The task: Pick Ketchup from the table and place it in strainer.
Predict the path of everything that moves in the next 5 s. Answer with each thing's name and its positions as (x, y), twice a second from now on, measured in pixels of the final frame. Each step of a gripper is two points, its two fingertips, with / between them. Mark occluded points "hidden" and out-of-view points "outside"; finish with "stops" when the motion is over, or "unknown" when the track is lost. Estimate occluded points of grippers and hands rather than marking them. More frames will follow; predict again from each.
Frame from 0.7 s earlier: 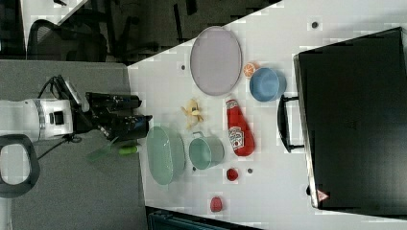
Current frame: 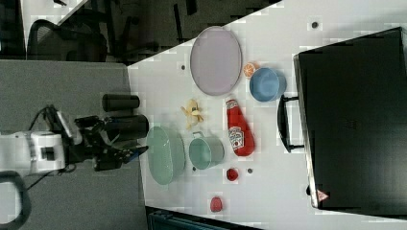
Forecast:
red ketchup bottle: (239, 129) (239, 129) (239, 129) (239, 129) (239, 129) (238, 125) (228, 126) (202, 131) (150, 129) (144, 142) (148, 157)
black robot gripper: (148, 148)/(132, 122) (180, 142)/(166, 129) (212, 136)/(200, 135) (228, 133)/(216, 135) (240, 135)/(226, 136) (245, 132)/(230, 133) (235, 133)/(221, 134) (209, 138)/(195, 139) (157, 138)/(143, 140) (150, 151)/(137, 152) (152, 165)/(140, 165)

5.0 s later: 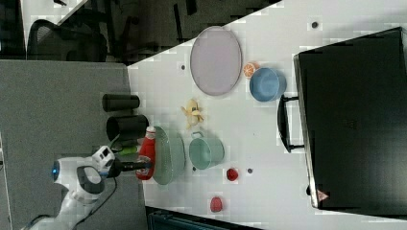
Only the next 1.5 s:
red ketchup bottle: (147, 156) (156, 159) (165, 161) (165, 161)
black robot gripper: (152, 165)/(140, 166) (153, 160)/(139, 159) (151, 156)/(136, 151) (124, 155)/(108, 141)

